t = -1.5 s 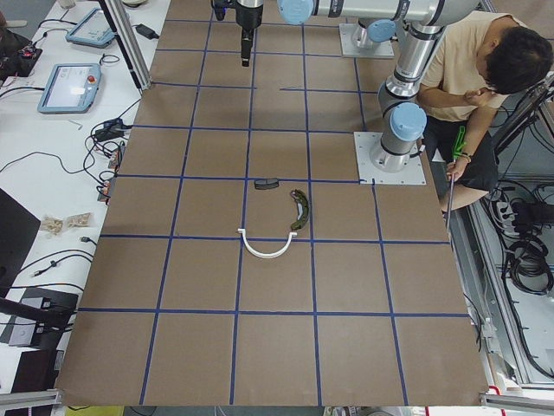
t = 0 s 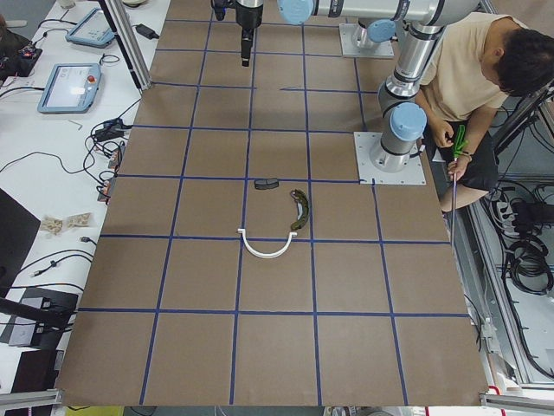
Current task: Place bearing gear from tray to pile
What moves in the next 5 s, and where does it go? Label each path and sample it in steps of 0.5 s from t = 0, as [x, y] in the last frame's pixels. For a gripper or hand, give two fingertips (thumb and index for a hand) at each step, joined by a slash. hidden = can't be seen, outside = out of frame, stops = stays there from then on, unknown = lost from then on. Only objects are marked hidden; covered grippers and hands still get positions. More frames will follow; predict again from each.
hand on the left: [453, 135]/[451, 145] [457, 131]/[458, 142] [461, 127]/[466, 140] [463, 125]/[469, 139] [462, 124]/[468, 140] [461, 124]/[466, 140] [458, 121]/[462, 138] [463, 116]/[466, 131] [472, 110]/[475, 121] [480, 105]/[484, 112] [474, 98]/[476, 107]
hand on the right: [451, 170]/[454, 180] [451, 169]/[454, 180] [452, 169]/[454, 179] [452, 168]/[455, 178] [453, 167]/[455, 177] [454, 166]/[456, 177] [456, 164]/[459, 175] [458, 158]/[462, 169] [461, 150]/[465, 161] [464, 142]/[469, 153] [463, 141]/[466, 152]

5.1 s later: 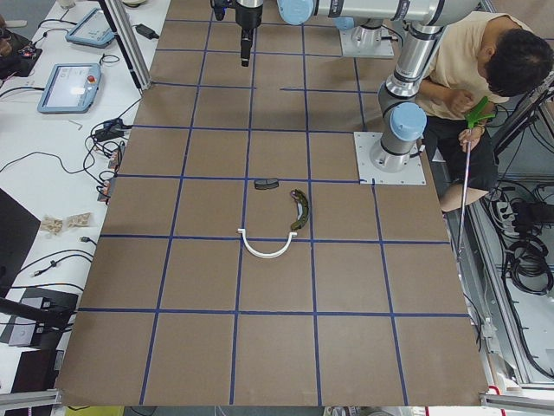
hand on the left: [472, 97]/[474, 106] [468, 106]/[468, 114] [465, 112]/[464, 119] [464, 113]/[463, 121] [464, 114]/[462, 122] [470, 114]/[468, 122] [476, 114]/[473, 121] [476, 112]/[475, 120] [473, 109]/[474, 118] [477, 109]/[477, 117] [479, 112]/[478, 120]
robot's right gripper: outside outside outside outside outside outside outside outside [259, 16]/[255, 14] [253, 62]/[252, 59] [255, 85]/[255, 82]

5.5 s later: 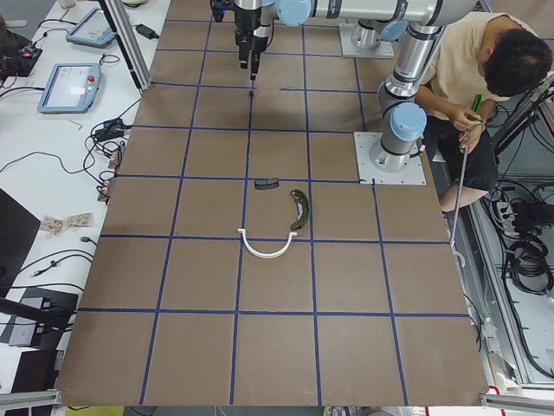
small black bearing gear: [251, 94] [251, 94] [251, 94] [251, 94] [251, 94] [251, 94] [250, 98] [249, 105] [251, 135] [254, 169] [257, 204]
hand on the left: [479, 116]/[479, 124] [479, 114]/[480, 122] [478, 113]/[481, 121] [478, 114]/[481, 121] [477, 114]/[481, 121] [476, 112]/[479, 118] [474, 109]/[479, 114] [473, 106]/[479, 110] [472, 105]/[478, 108] stops
robot's left gripper: [244, 69]/[247, 52] [245, 71]/[247, 54] [243, 75]/[242, 60] [249, 92]/[245, 79] [253, 100]/[249, 88] [250, 98]/[249, 91] [251, 94]/[250, 92] [248, 105]/[248, 103] [246, 141]/[246, 139] [248, 194]/[250, 191] [254, 212]/[256, 209]
robot's right gripper: [252, 80]/[253, 72] [254, 35]/[252, 24] outside outside outside outside outside outside outside outside outside

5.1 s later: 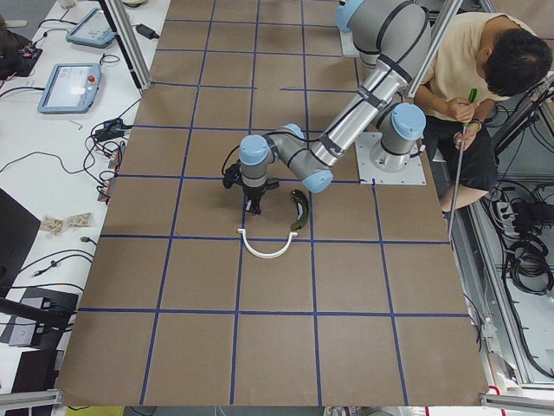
hand on the left: [471, 102]/[476, 106] [466, 106]/[469, 113] [462, 110]/[462, 120] [456, 112]/[454, 125] [452, 110]/[447, 124] [466, 113]/[464, 124] [483, 116]/[483, 125] [511, 118]/[511, 127] [538, 120]/[538, 130] [546, 122]/[546, 131] [536, 122]/[534, 131]
hand on the right: [456, 140]/[459, 150] [456, 140]/[458, 151] [456, 141]/[458, 152] [455, 140]/[458, 150] [454, 127]/[460, 136] [466, 107]/[471, 113] [475, 90]/[479, 95] outside outside outside outside
robot's left gripper: [254, 212]/[256, 208] [247, 200]/[255, 183] [245, 172]/[252, 155] [245, 148]/[251, 132] [244, 144]/[250, 127] [237, 143]/[244, 125] [245, 129]/[249, 112] [260, 106]/[259, 91] [268, 101]/[266, 88] [264, 102]/[263, 88] [263, 102]/[262, 90]
robot's right gripper: outside outside [270, 18]/[271, 16] [270, 54]/[271, 51] [268, 81]/[270, 78] [262, 86]/[267, 79] [254, 44]/[257, 32] outside outside outside outside

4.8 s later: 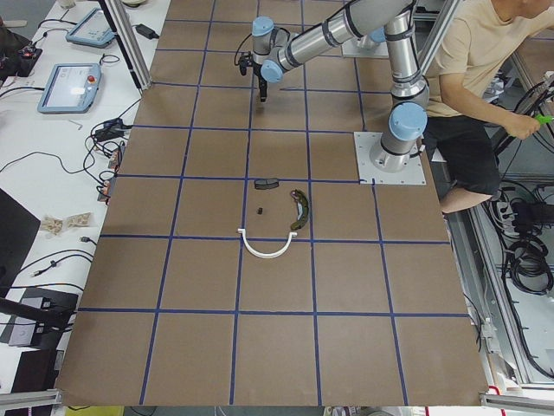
small black bearing gear: [264, 95] [264, 95] [263, 95] [263, 94] [257, 116] [251, 139] [245, 161] [251, 178] [257, 194] [259, 198] [259, 198]
hand on the left: [537, 122]/[535, 131] [534, 123]/[531, 131] [530, 123]/[528, 132] [527, 124]/[524, 133] [526, 123]/[523, 132] [524, 123]/[521, 131] [522, 122]/[520, 131] outside outside outside outside
robot's left gripper: [263, 102]/[262, 89] [264, 102]/[263, 91] [264, 101]/[264, 92] [262, 97]/[262, 93] [254, 99]/[254, 95] [243, 121]/[244, 117] [246, 163]/[247, 158] [254, 194]/[255, 189] [258, 201]/[259, 194] [253, 195]/[258, 175] [249, 152]/[252, 133]

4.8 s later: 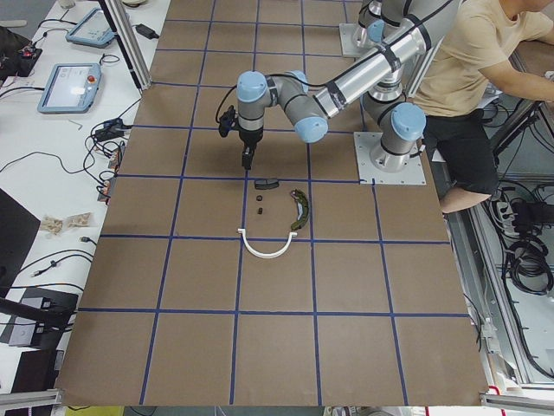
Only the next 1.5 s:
robot's left gripper: [248, 169]/[253, 150] [253, 111]/[253, 93] [261, 69]/[260, 53] [261, 59]/[260, 42]

